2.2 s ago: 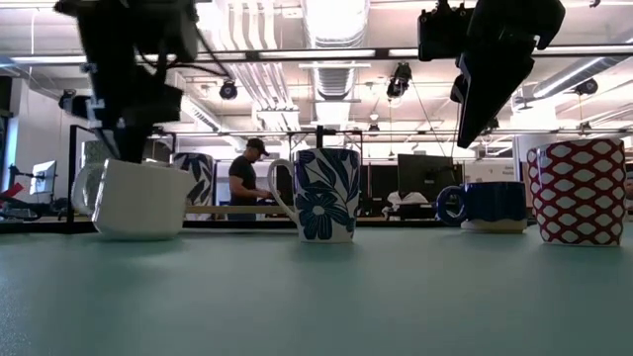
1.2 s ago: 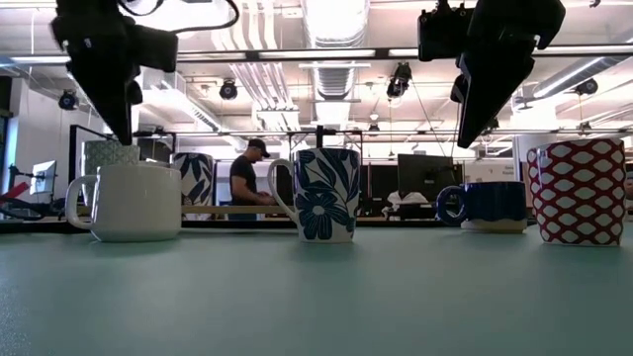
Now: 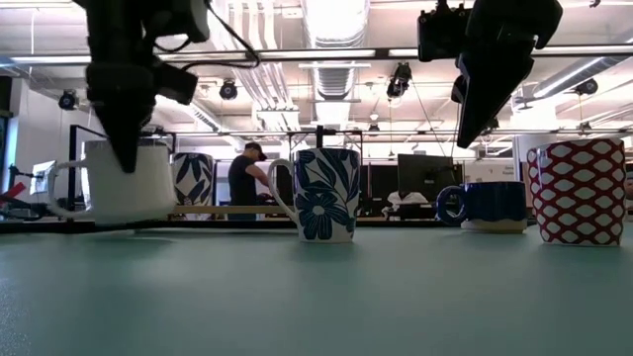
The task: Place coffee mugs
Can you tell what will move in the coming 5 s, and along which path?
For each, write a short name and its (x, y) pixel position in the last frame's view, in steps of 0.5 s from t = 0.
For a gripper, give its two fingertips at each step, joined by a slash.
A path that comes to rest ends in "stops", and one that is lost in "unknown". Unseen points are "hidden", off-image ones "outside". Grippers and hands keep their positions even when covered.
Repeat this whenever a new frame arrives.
white mug: (118, 182) (145, 174) (155, 174) (155, 175) (152, 177) (153, 178) (158, 178) stops
robot's left gripper: (131, 171)/(131, 171) (161, 162)/(162, 162) (169, 165)/(169, 165) (169, 165)/(169, 165) (169, 164)/(170, 165) (178, 162)/(180, 163) (178, 162)/(180, 163) (185, 160)/(187, 161) (214, 127)/(216, 126) (263, 65)/(264, 61) (282, 52)/(281, 46)
robot's right gripper: (463, 139)/(460, 145) (462, 139)/(459, 145) (462, 139)/(459, 145) (462, 139)/(459, 145) (462, 139)/(459, 145) (462, 139)/(459, 145) (462, 139)/(459, 145) (462, 139)/(459, 145) (482, 146)/(481, 151) (532, 144)/(531, 149) outside/(627, 104)

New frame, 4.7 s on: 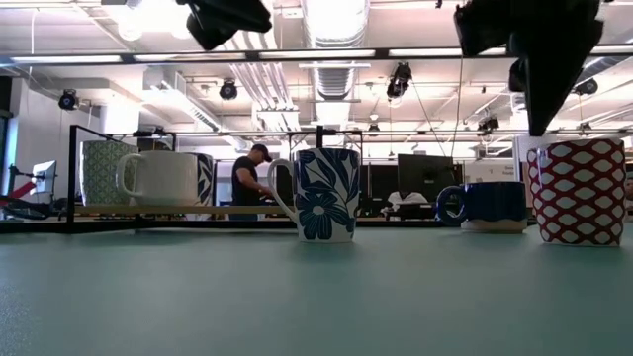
black rounded mug: hidden hidden hidden hidden hidden hidden hidden (506, 87) (420, 113) (322, 137) (259, 166)
robot's left gripper: (270, 28)/(269, 22) (304, 61)/(304, 55) (325, 26)/(325, 18) (325, 27)/(326, 18) (325, 26)/(326, 18) (325, 26)/(326, 18) (303, 22)/(302, 10) (255, 78)/(253, 71) (232, 57)/(231, 51) (211, 52)/(210, 47) (185, 66)/(183, 62)
robot's right gripper: (537, 125)/(535, 134) outside outside outside outside outside outside (483, 115)/(483, 115) (373, 130)/(373, 130) (293, 141)/(293, 141) (255, 150)/(255, 150)

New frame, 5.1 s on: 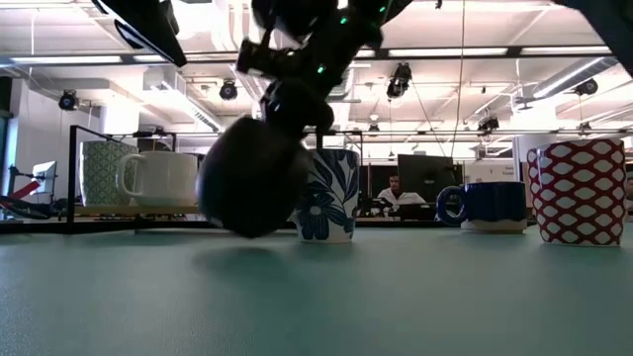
black rounded mug: (253, 177) (237, 190) (244, 192) (239, 193) (234, 195) (229, 196) (229, 196) (229, 196) (229, 196) (229, 196) (228, 191)
red and white patterned mug: (578, 192) (578, 192) (578, 192) (578, 192) (578, 192) (578, 192) (578, 192) (578, 192) (602, 191) stops
robot's left gripper: (184, 63)/(183, 59) (177, 60)/(175, 56) (175, 58)/(173, 55) (175, 59)/(173, 55) (176, 60)/(173, 56) (195, 79)/(193, 76) (223, 111)/(222, 110) (229, 146)/(227, 148) (224, 159)/(223, 159) (225, 160)/(225, 159) (228, 152)/(228, 152)
robot's right gripper: (251, 161)/(251, 160) (237, 165)/(237, 165) (246, 168)/(246, 167) (238, 152)/(239, 148) (278, 87)/(278, 91) (376, 72)/(375, 79) (467, 124)/(470, 129) (501, 158)/(502, 160) (523, 177)/(522, 177) stops

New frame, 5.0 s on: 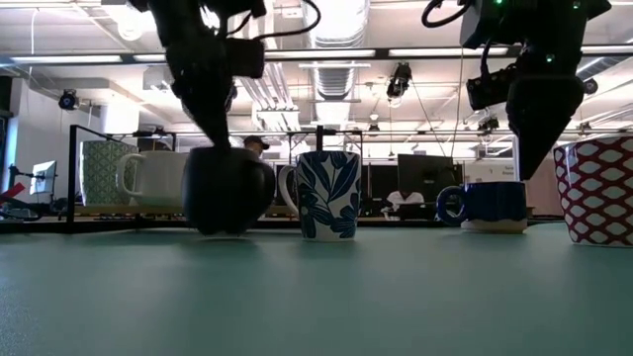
black rounded mug: (228, 191) (236, 170) (249, 159) (251, 168) (253, 176) (252, 176) (250, 175) (250, 175) (249, 175) (252, 170) (256, 169)
robot's left gripper: (228, 152)/(228, 152) (248, 121)/(248, 121) (256, 130)/(256, 130) (262, 147)/(262, 147) (264, 151)/(265, 151) (257, 152)/(258, 152) (243, 152)/(243, 152) (240, 149)/(237, 150) (241, 155)/(239, 156) (243, 155)/(243, 155) (261, 145)/(261, 145)
robot's right gripper: (523, 178)/(522, 179) (519, 177)/(518, 178) (517, 177)/(516, 177) (512, 176)/(512, 177) (510, 175)/(510, 176) (507, 175)/(508, 176) (507, 175)/(508, 176) (507, 174)/(507, 176) (506, 174)/(506, 175) stops

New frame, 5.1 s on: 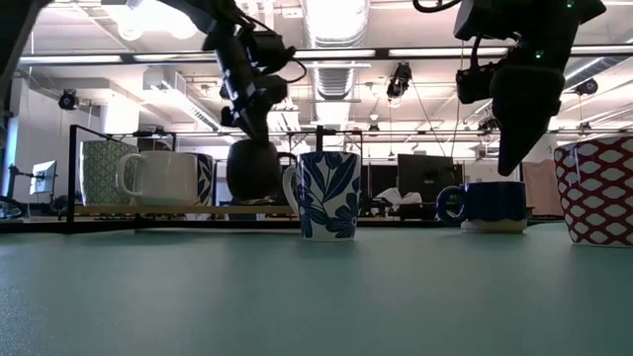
black rounded mug: (257, 169) (274, 173) (274, 176) (274, 176) (273, 176) (271, 177) (280, 177) (287, 176) (295, 178) stops
robot's left gripper: (264, 147)/(265, 146) (281, 148)/(283, 147) (281, 145)/(285, 143) (262, 142)/(260, 140) (264, 156)/(261, 155) (264, 163)/(264, 163) (275, 162)/(274, 161) (281, 162)/(281, 162) (291, 165)/(290, 164) stops
robot's right gripper: (500, 173)/(501, 174) (497, 172)/(498, 173) (497, 171)/(498, 173) (496, 171)/(497, 173) (496, 171)/(497, 173) (493, 170)/(494, 172) (492, 170)/(493, 172) (492, 170)/(493, 172) (491, 169)/(492, 172) stops

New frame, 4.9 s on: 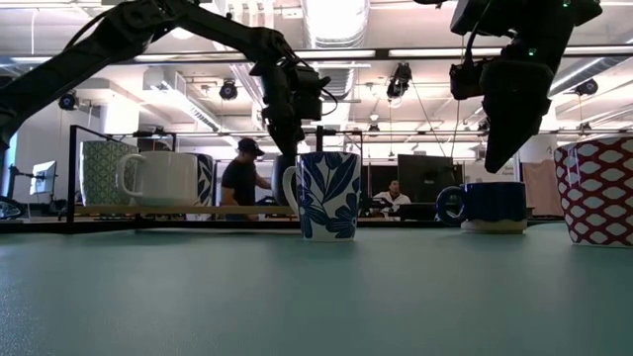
robot's left gripper: (294, 165)/(293, 165) (294, 148)/(294, 146) (271, 129)/(271, 126) (237, 111)/(236, 107) (267, 80)/(263, 74) (281, 64)/(273, 56) (285, 63)/(279, 55) (282, 75)/(276, 66) (282, 74)/(277, 65) (290, 78)/(287, 71) (278, 83)/(274, 77)
robot's right gripper: (487, 168)/(488, 171) (486, 168)/(488, 170) (486, 168)/(487, 170) (486, 168)/(487, 170) (485, 167)/(486, 170) (482, 166)/(483, 169) (461, 157)/(464, 161) (446, 146)/(448, 152) (413, 118)/(418, 127) (463, 130)/(468, 132) (480, 157)/(486, 157)

